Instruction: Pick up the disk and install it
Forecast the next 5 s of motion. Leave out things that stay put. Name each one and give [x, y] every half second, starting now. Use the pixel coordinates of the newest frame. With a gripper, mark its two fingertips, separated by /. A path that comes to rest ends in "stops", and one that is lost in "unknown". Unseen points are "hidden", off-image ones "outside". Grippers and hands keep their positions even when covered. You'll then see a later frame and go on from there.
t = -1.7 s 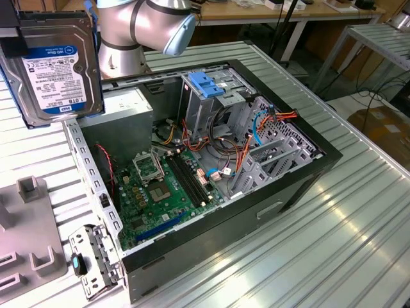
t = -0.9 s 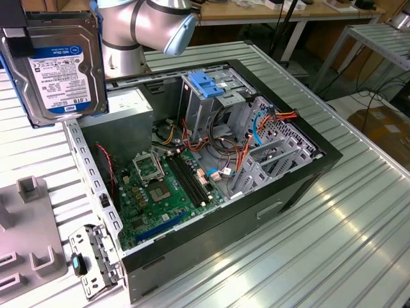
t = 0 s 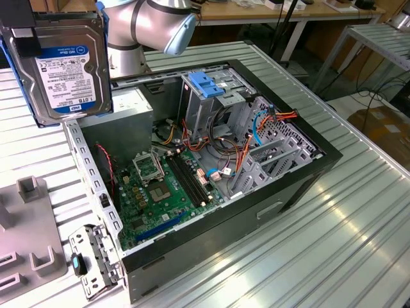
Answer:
hard disk in blue caddy: [66, 69] [68, 70] [71, 70] [73, 71] [74, 71] [76, 71] [83, 71] [91, 70] [101, 69] [107, 69] [114, 68]
gripper: [35, 46]/[39, 59] [40, 46]/[44, 59] [42, 47]/[46, 59] [42, 48]/[47, 60] [44, 48]/[48, 61] [46, 49]/[50, 61] [52, 49]/[57, 61] [63, 48]/[68, 60] [74, 47]/[80, 59] [85, 47]/[91, 58] [91, 46]/[97, 58]

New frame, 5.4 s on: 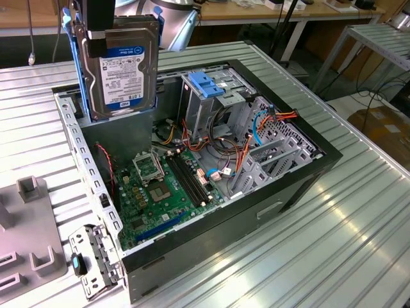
hard disk in blue caddy: [120, 68] [123, 70] [131, 71] [141, 72] [144, 71] [146, 71] [147, 71] [148, 72] [150, 74] [155, 83] [160, 88]
gripper: [97, 46]/[103, 57] [100, 47]/[107, 59] [107, 50]/[114, 62] [121, 49]/[128, 60] [126, 49]/[133, 60] [126, 49]/[134, 60] [127, 49]/[134, 60] [127, 50]/[135, 61] [130, 54]/[137, 65] [135, 61]/[143, 73] [140, 67]/[148, 80]

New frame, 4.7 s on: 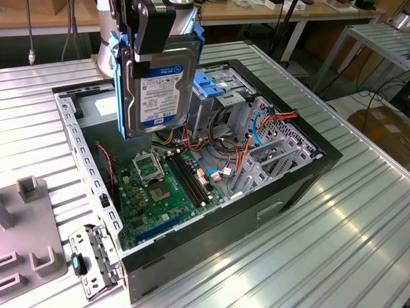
hard disk in blue caddy: [158, 87] [162, 89] [171, 88] [181, 86] [192, 83] [196, 84] [200, 84] [204, 85] [207, 88] [214, 91] [222, 92]
gripper: [137, 65]/[145, 77] [142, 68]/[151, 80] [153, 66]/[162, 79] [167, 64]/[176, 76] [176, 63]/[185, 74] [182, 62]/[191, 73] [186, 62]/[196, 74] [188, 65]/[198, 76] [192, 69]/[202, 81] [197, 72]/[207, 84] [208, 72]/[219, 84]

